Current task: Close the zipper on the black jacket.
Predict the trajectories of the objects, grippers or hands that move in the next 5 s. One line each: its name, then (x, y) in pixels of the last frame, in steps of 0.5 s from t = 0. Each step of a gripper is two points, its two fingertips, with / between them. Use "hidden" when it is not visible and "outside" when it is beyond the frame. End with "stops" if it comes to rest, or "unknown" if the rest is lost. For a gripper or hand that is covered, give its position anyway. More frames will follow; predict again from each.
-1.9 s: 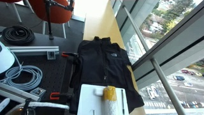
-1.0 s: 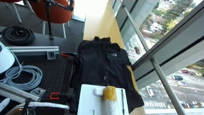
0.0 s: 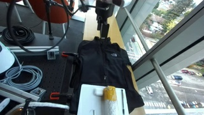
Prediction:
gripper: (101, 41)/(99, 31) (111, 58)/(108, 47) (114, 68)/(110, 57) (110, 75)/(107, 64) (108, 78)/(106, 68) (108, 79)/(105, 68) (108, 80)/(106, 70) (107, 80)/(106, 72) (106, 76)/(106, 74) (106, 75)/(105, 74) (104, 73)/(104, 72)

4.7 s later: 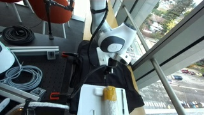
jacket zipper pull: (105, 77) (105, 73) (105, 69) (105, 64) (104, 59) (104, 54) (104, 50) (103, 47) (103, 44) (103, 41) (102, 38)
gripper: (105, 74)/(105, 73) (104, 72)/(103, 71) (105, 67)/(105, 66) (106, 62)/(106, 62) (105, 57)/(105, 56) (106, 53)/(106, 52) (105, 49)/(105, 49) (105, 45)/(104, 45) (103, 43)/(103, 43) (103, 40)/(103, 40) (103, 37)/(103, 36)

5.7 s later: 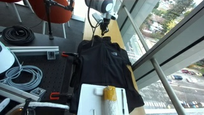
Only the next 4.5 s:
jacket zipper pull: (102, 37) (102, 38) (100, 41) stops
gripper: (103, 35)/(103, 35) (102, 37)/(102, 36) (100, 42)/(99, 41) (101, 43)/(101, 43) (102, 46)/(101, 44) (106, 46)/(102, 40) (113, 47)/(108, 40) (120, 42)/(115, 35) (119, 38)/(114, 31) (115, 37)/(111, 28)

